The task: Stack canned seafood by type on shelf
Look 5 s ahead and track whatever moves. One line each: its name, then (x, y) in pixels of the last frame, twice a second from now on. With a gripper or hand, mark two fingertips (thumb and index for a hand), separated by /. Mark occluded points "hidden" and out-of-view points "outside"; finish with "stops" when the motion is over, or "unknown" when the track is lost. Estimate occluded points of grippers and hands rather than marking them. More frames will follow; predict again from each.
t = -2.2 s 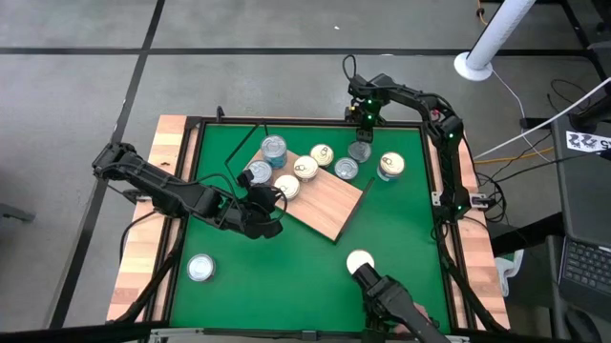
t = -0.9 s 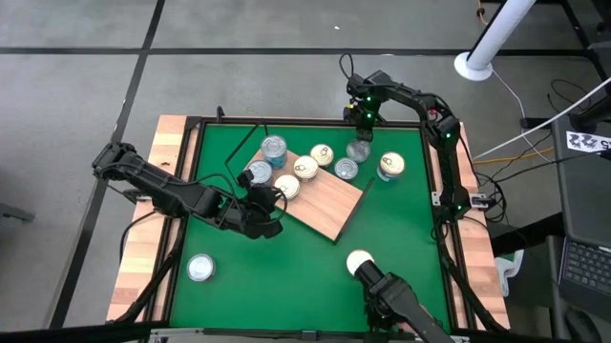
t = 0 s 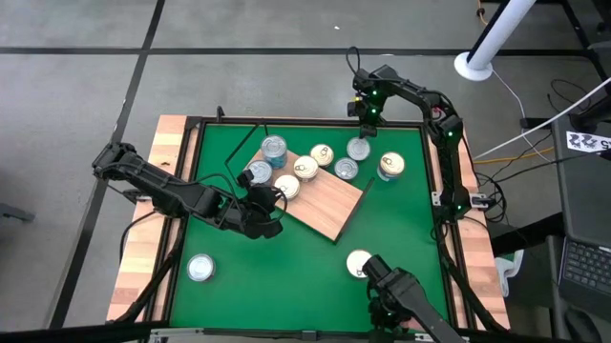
hand on the right: (401, 324)/(424, 312) (403, 325)/(425, 313) (407, 326)/(431, 314) (406, 330)/(432, 317) (400, 337)/(428, 320) (407, 341)/(429, 324) (409, 339)/(438, 319) (404, 331)/(431, 315) (405, 328)/(434, 312) (406, 330)/(432, 314) (402, 330)/(429, 314)
robot's right gripper: (360, 138)/(360, 138) (362, 139)/(362, 139) (363, 135)/(363, 135) (364, 134)/(364, 134) (357, 132)/(357, 131) (370, 139)/(373, 133) (369, 142)/(371, 134) (365, 137)/(367, 132) (367, 137)/(369, 132) (370, 133)/(372, 128) (364, 137)/(366, 132)

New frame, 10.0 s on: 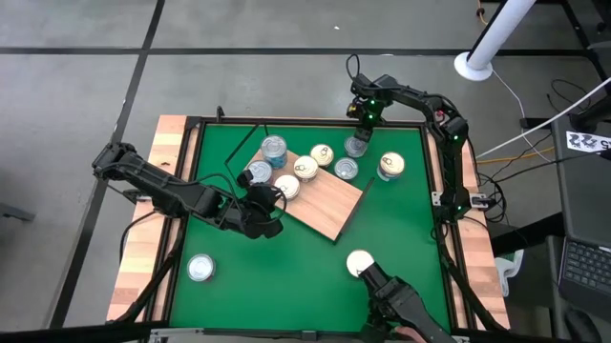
robot's left gripper: (281, 192)/(282, 194) (281, 192)/(282, 194) (281, 192)/(282, 194) (281, 192)/(282, 194) (281, 192)/(282, 194) (287, 189)/(288, 191) (314, 152)/(315, 154) (333, 131)/(335, 139) (362, 126)/(362, 137) (360, 134)/(356, 143) (357, 134)/(354, 141)
robot's right gripper: (361, 138)/(363, 133) (363, 136)/(366, 131) (368, 137)/(371, 132) (368, 140)/(370, 135) (366, 149)/(368, 144) stops

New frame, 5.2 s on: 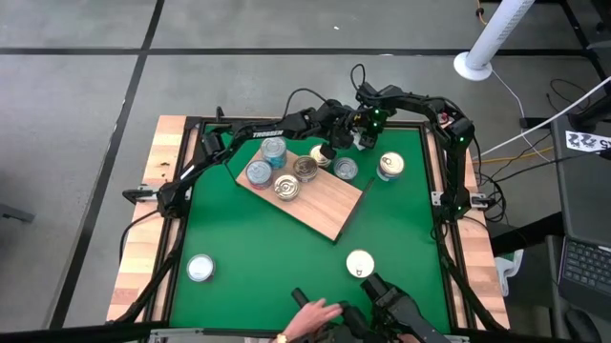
hand on the left: (327, 325)/(342, 310) (327, 328)/(343, 311) (331, 326)/(348, 313) (331, 322)/(349, 310) (328, 319)/(347, 306) (326, 319)/(344, 305) (326, 320)/(343, 307) (326, 321)/(343, 308) (331, 327)/(349, 313) (331, 333)/(347, 323) (328, 341)/(340, 337)
hand on the right: (398, 336)/(423, 324) (398, 336)/(423, 324) (398, 336)/(423, 324) (398, 337)/(423, 324) (398, 337)/(423, 324) (397, 337)/(423, 324) (396, 336)/(422, 323) (395, 333)/(421, 320) (413, 339)/(439, 322) outside outside
robot's right gripper: (365, 148)/(367, 143) (365, 148)/(367, 143) (365, 148)/(367, 143) (365, 148)/(367, 144) (364, 149)/(366, 144) (363, 149)/(366, 144) (361, 143)/(364, 139) (362, 143)/(365, 138) (370, 139)/(373, 134) (385, 120)/(388, 114) (389, 113)/(393, 106)

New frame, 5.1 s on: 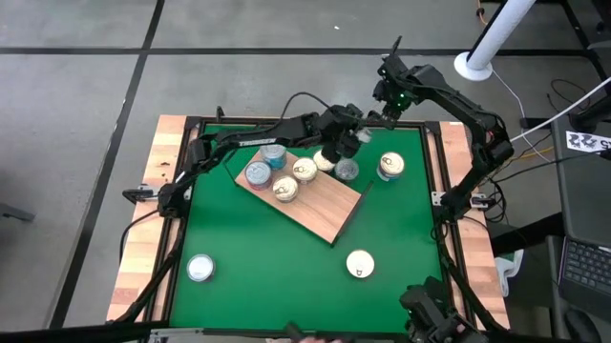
silver-lidded seafood can: (362, 135) (324, 194) (314, 209) (309, 208) (306, 208) stops
robot's left gripper: (362, 131)/(358, 139) (335, 174)/(330, 183) (316, 204)/(314, 213) (314, 203)/(312, 211) (312, 206)/(309, 215) (310, 212)/(307, 224) (308, 211)/(307, 225) (283, 241)/(286, 257) (284, 240)/(289, 256) (294, 213)/(295, 228) (300, 180)/(299, 194)
robot's right gripper: (389, 112)/(393, 105) (387, 113)/(390, 106) (374, 123)/(376, 116) (371, 126)/(372, 119) (371, 126)/(372, 119) (371, 126)/(372, 119) (371, 126)/(373, 120) (371, 127)/(373, 120) (371, 127)/(373, 120) (359, 123)/(360, 116) (352, 131)/(353, 125)

